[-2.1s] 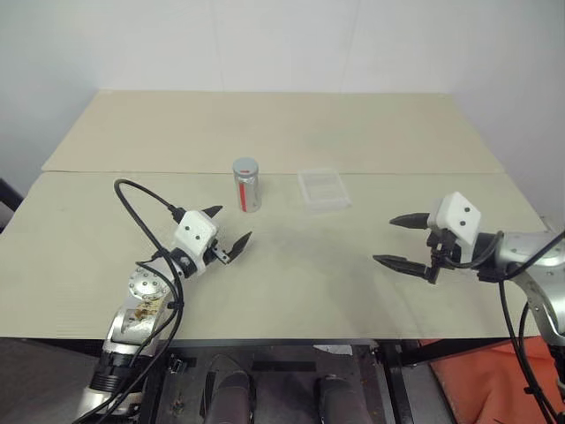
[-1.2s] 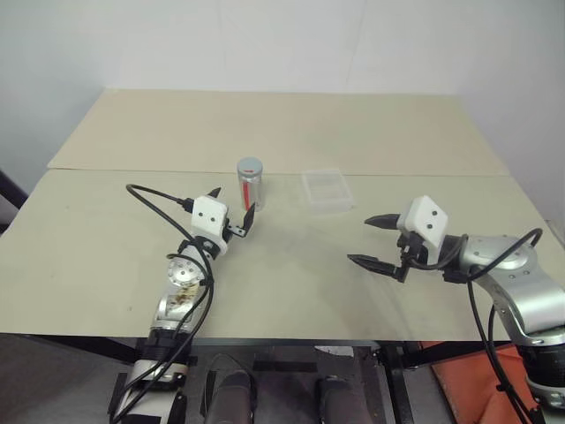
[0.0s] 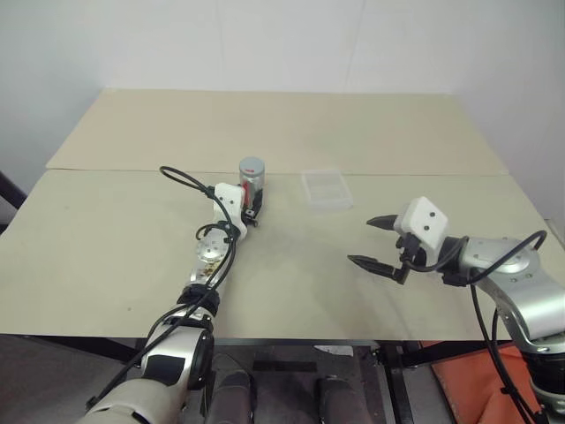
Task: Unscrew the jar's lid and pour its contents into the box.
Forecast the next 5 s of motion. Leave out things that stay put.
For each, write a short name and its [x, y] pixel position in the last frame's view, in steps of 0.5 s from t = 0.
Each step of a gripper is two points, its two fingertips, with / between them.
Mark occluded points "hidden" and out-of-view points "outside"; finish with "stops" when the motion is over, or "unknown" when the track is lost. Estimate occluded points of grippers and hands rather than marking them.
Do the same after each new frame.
silver jar with red stripe: [252, 186] [260, 189] [295, 208] [305, 211] [305, 211] [303, 214] [303, 224] [307, 233] [311, 239] [310, 234] [303, 220]
gray lid with red mark: [252, 167] [259, 169] [295, 187] [307, 190] [307, 191] [305, 194] [305, 203] [310, 213] [314, 220] [314, 215] [307, 199]
left gripper: [240, 184]/[262, 188] [247, 186]/[268, 191] [286, 203]/[302, 214] [296, 206]/[312, 220] [296, 206]/[311, 221] [295, 208]/[311, 223] [294, 216]/[311, 231] [298, 226]/[315, 240] [302, 231]/[319, 246] [301, 226]/[317, 240] [295, 212]/[310, 227]
right gripper: [347, 256]/[366, 223] [334, 239]/[358, 209] [292, 193]/[325, 173] [284, 194]/[316, 175] [286, 195]/[316, 177] [288, 197]/[310, 180] [290, 213]/[305, 188] [301, 226]/[303, 199] [312, 233]/[309, 202] [319, 220]/[332, 184] [292, 202]/[326, 181]

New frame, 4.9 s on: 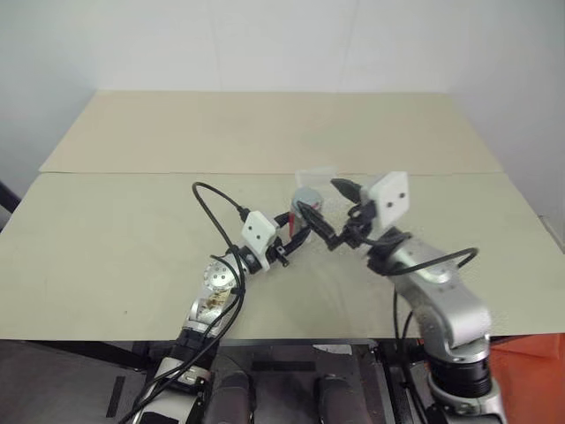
silver jar with red stripe: [304, 220] [302, 219] [301, 219] [300, 219] [301, 222] [303, 230] [299, 232] [307, 231] [303, 231] stops
gray lid with red mark: [307, 200] [305, 199] [305, 199] [305, 200] [305, 203] [307, 211] [302, 214] [310, 213] [306, 213] stops
left gripper: [296, 212]/[311, 227] [294, 212]/[309, 227] [293, 212]/[308, 227] [293, 212]/[308, 227] [293, 215]/[308, 230] [294, 221]/[311, 236] [291, 225]/[307, 239] [298, 223]/[314, 238] [294, 223]/[310, 238] stops
right gripper: [297, 201]/[330, 180] [282, 202]/[318, 184] [284, 203]/[319, 185] [287, 201]/[313, 187] [290, 208]/[310, 190] [298, 223]/[304, 195] [299, 228]/[294, 200] [298, 226]/[293, 188] [293, 221]/[303, 187] [275, 208]/[304, 179] [274, 205]/[305, 179]

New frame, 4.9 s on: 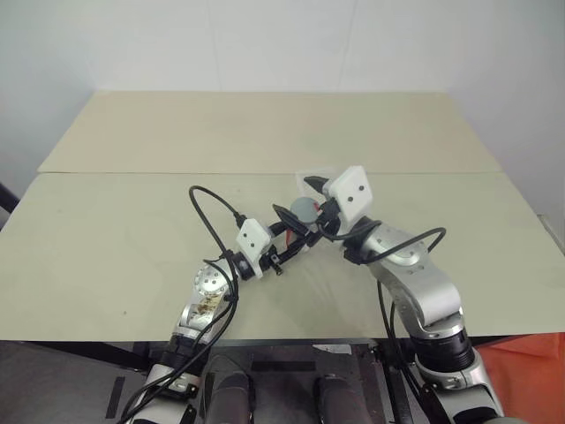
silver jar with red stripe: [301, 229] [298, 225] [282, 224] [288, 222] [289, 221] [289, 220] [289, 220] [282, 219] stops
gray lid with red mark: [305, 210] [303, 207] [285, 205] [291, 204] [292, 202] [292, 202] [292, 202] [285, 201] stops
left gripper: [293, 221]/[310, 235] [290, 217]/[305, 232] [275, 216]/[290, 229] [281, 215]/[297, 229] [281, 213]/[298, 227] [281, 213]/[297, 227] [280, 213]/[296, 227] [273, 212]/[290, 225] stops
right gripper: [272, 205]/[304, 178] [280, 206]/[312, 183] [289, 210]/[320, 188] [270, 194]/[303, 173] [263, 187]/[297, 168] [267, 194]/[301, 174] [272, 201]/[306, 180] [284, 203]/[317, 182] [289, 201]/[322, 179] [271, 205]/[302, 182] [265, 210]/[295, 186]

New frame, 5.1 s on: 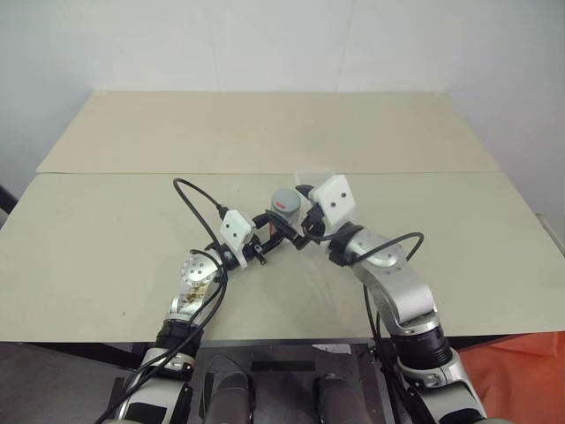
silver jar with red stripe: [283, 219] [284, 220] [284, 220] [286, 221] [289, 223] [296, 235] [304, 247] [302, 242] [289, 214] [286, 196] [292, 166]
gray lid with red mark: [286, 201] [287, 201] [286, 201] [293, 201] [294, 207] [291, 211] [288, 215] [304, 211] [352, 244] [362, 251] [364, 252]
left gripper: [275, 212]/[290, 226] [276, 213]/[291, 228] [276, 213]/[291, 228] [278, 212]/[293, 227] [280, 216]/[295, 231] [286, 228]/[301, 244] [293, 240]/[308, 257] [291, 235]/[305, 253] [279, 210]/[295, 224] [277, 191]/[292, 205] [283, 168]/[289, 161]
right gripper: [265, 210]/[295, 186] [267, 207]/[293, 188] [269, 206]/[292, 188] [276, 201]/[299, 189] [276, 211]/[298, 192] [275, 220]/[291, 195] [274, 228]/[285, 199] [289, 222]/[303, 196] [337, 248]/[359, 232] [346, 258]/[374, 239] [344, 233]/[374, 214]

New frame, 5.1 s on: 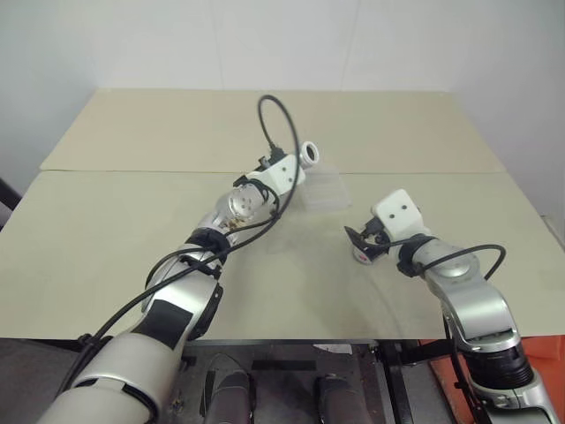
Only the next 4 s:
silver jar with red stripe: [293, 159] [312, 150] [314, 153] [289, 146] [275, 168] [270, 180] stops
left gripper: [284, 163]/[289, 150] [307, 154]/[317, 143] [308, 154]/[321, 149] [282, 149]/[289, 138] [264, 168]/[283, 171] [260, 184]/[280, 188] [246, 190]/[275, 200] [215, 196]/[245, 216] [221, 199]/[251, 221]

